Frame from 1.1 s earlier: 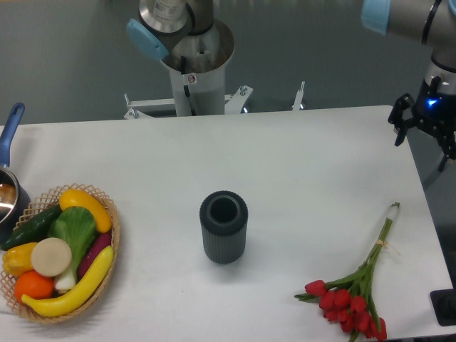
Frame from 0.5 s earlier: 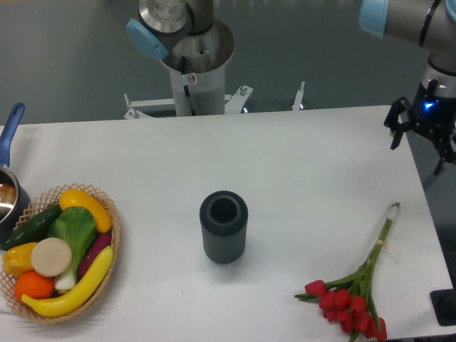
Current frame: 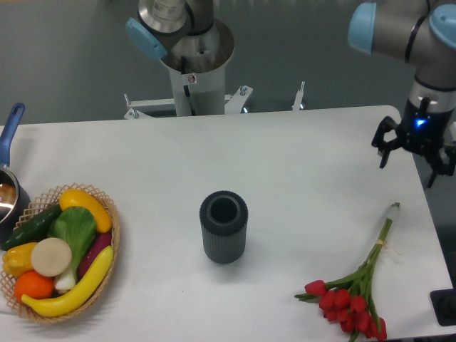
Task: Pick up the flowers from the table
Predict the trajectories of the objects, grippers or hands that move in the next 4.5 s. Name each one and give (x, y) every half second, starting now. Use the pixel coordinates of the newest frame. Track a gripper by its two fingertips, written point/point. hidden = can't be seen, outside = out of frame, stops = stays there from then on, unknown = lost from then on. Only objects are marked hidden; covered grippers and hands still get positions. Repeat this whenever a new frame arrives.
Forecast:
bunch of red tulips: (357, 287) (357, 287) (357, 287) (357, 287) (357, 287) (357, 287) (353, 286) (361, 284) (368, 279) (383, 247)
gripper: (428, 182)/(384, 166) (405, 218)/(364, 201) (402, 244)/(361, 229) (387, 267)/(348, 249) (388, 274)/(350, 256) (379, 278)/(343, 259) (370, 275)/(351, 265) (379, 268)/(365, 262) (385, 264)/(369, 258) (391, 231)/(372, 226)

